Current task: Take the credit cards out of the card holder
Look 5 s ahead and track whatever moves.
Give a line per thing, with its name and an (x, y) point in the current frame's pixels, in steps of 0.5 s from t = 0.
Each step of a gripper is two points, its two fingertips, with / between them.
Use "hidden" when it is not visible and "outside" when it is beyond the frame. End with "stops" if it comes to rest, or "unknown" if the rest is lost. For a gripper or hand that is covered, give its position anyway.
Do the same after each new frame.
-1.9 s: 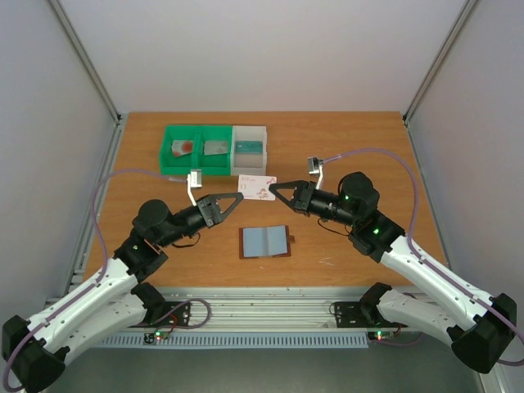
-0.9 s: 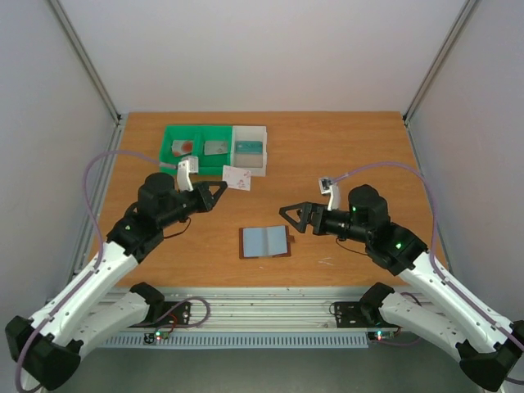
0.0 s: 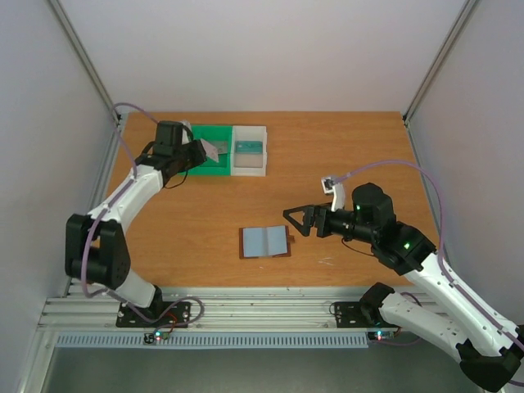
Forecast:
white patterned credit card: (209, 150) (215, 144) (218, 142) (219, 142) (218, 144) stops
robot's left gripper: (204, 153)/(204, 153) (210, 140)/(210, 140) (213, 140)/(213, 140) (213, 138)/(213, 138) (214, 141)/(214, 141) (212, 140)/(214, 140) (211, 141)/(215, 140) (209, 137)/(213, 136) (208, 136)/(214, 134) (205, 138)/(216, 135) (209, 164)/(219, 160)

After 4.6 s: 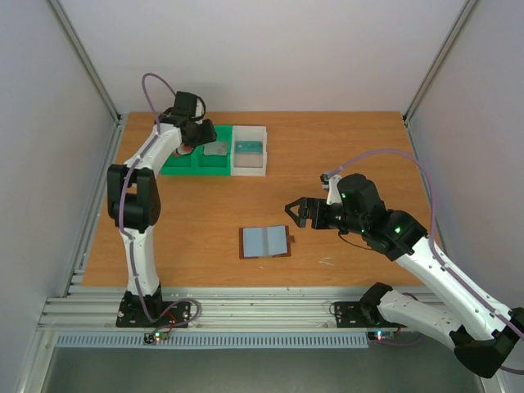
robot's left gripper: (204, 139)/(215, 136) (217, 178)/(227, 175) (235, 215)/(244, 213) (240, 227)/(248, 225) (242, 234)/(248, 232) (252, 235)/(253, 234) (262, 229)/(262, 229) (263, 228)/(263, 228) (244, 219)/(254, 216) (217, 197)/(243, 196) (202, 188)/(228, 192)
robot's right gripper: (287, 208)/(312, 209) (288, 217)/(308, 217) (285, 229)/(294, 229) (282, 238)/(288, 238) (284, 244)/(287, 244) (286, 249)/(288, 249) (285, 248)/(287, 248) (285, 248)/(287, 248) (288, 236)/(303, 235) (292, 209)/(321, 209) (307, 197)/(337, 197)

